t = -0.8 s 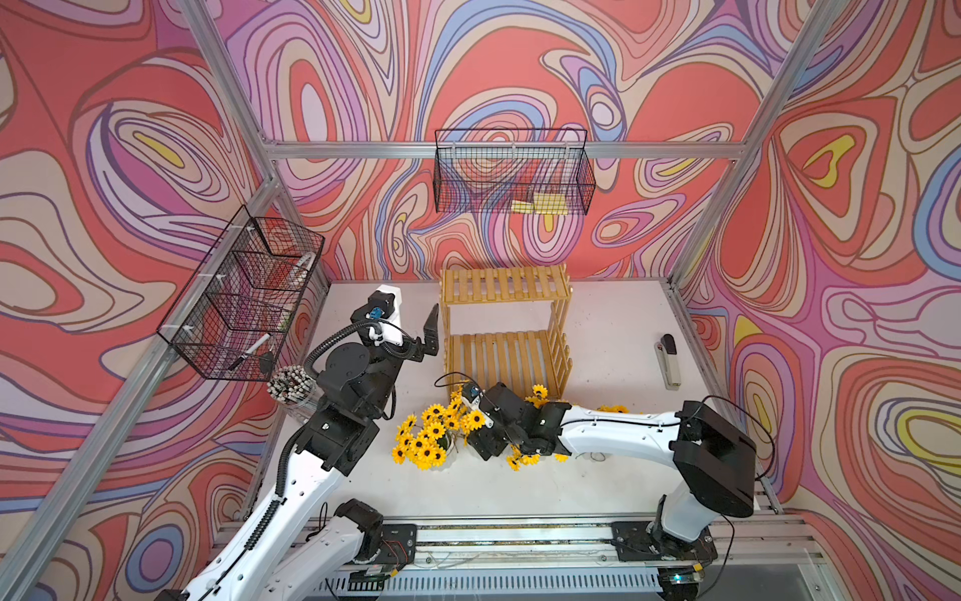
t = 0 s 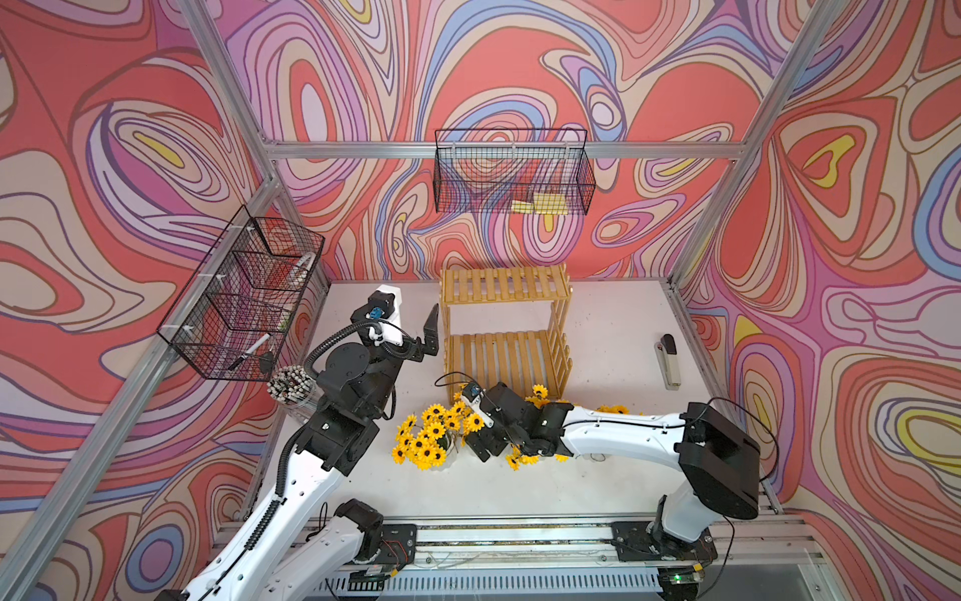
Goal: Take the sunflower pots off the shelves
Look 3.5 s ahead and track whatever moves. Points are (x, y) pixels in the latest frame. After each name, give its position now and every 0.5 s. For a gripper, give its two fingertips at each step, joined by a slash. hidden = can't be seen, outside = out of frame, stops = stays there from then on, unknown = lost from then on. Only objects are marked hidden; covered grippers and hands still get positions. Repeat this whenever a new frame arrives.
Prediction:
robot's left gripper: (387, 294)/(437, 305) (387, 294)/(437, 305) (380, 297)/(429, 304) (366, 332)/(410, 331) (358, 363)/(400, 358) (356, 380)/(396, 374) (362, 378)/(400, 375) (365, 373)/(404, 370)
robot's right gripper: (466, 441)/(492, 411) (468, 430)/(495, 400) (513, 358)/(546, 339) (603, 333)/(639, 339) (615, 353)/(652, 360) (609, 348)/(645, 353) stops

